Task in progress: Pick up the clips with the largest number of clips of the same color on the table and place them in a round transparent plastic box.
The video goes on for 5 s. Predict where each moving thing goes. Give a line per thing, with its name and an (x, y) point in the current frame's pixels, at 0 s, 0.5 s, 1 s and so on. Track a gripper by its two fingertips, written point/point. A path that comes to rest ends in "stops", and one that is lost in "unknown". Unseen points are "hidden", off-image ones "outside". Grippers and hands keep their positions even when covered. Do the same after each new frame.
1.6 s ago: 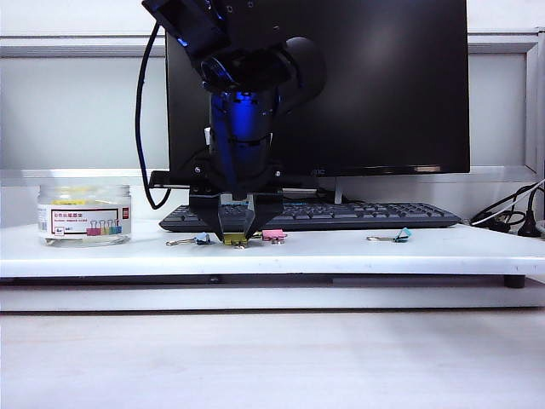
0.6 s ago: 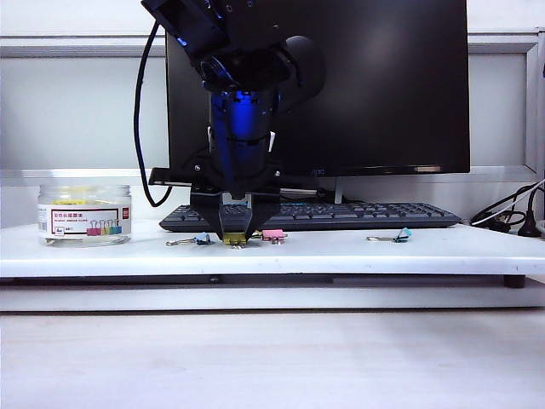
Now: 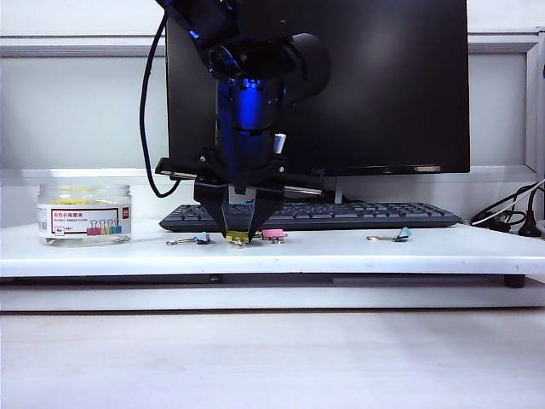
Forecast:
yellow binder clip: (238, 238) (239, 238) (240, 234) (241, 216) (192, 164) (133, 130) (99, 156) (92, 178) (102, 188) (96, 191) hidden
robot's left gripper: (229, 237)/(244, 240) (231, 241)/(246, 242) (230, 239)/(245, 240) (232, 215)/(247, 215) (194, 162)/(208, 164) (122, 114)/(137, 116) (82, 151)/(97, 155) (86, 173)/(100, 175) (98, 187)/(112, 188) (90, 191)/(118, 193) (99, 180)/(130, 181)

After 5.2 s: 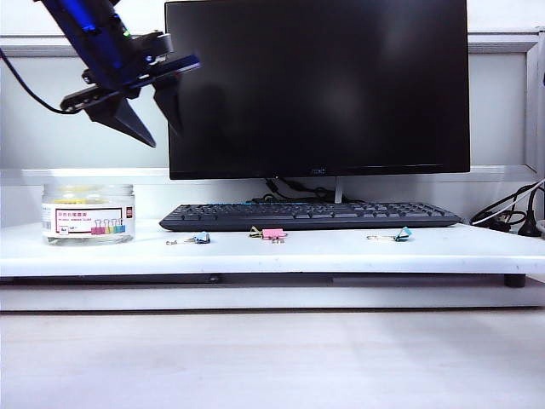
yellow binder clip: (262, 233) (262, 233) (262, 233) (262, 233) (262, 233) (262, 233) (262, 233) (263, 233) (265, 214) (238, 180) (172, 145)
robot's left gripper: (153, 144)/(180, 137) (234, 156)/(255, 150) (239, 197)/(252, 198) (226, 204)/(233, 210) (241, 208)/(247, 216) (252, 217)/(258, 226) (255, 227)/(261, 235) (256, 228)/(259, 232) (254, 226)/(257, 229) (228, 163)/(232, 165) (158, 135)/(162, 136)

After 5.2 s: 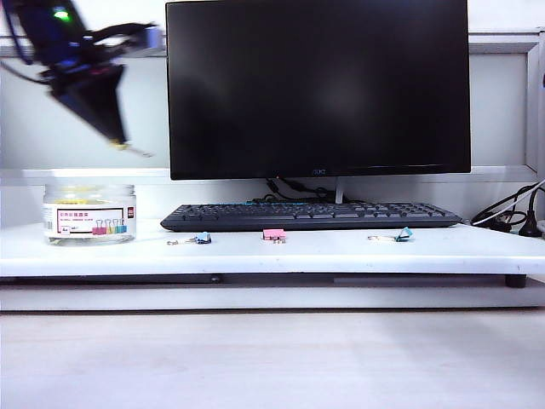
yellow binder clip: (127, 148) (99, 169) (88, 184) (88, 239) stops
robot's left gripper: (119, 140)/(125, 140) (83, 162)/(89, 162) (79, 169)/(93, 170) (73, 159)/(102, 156) (17, 6)/outside outside outside outside outside outside outside

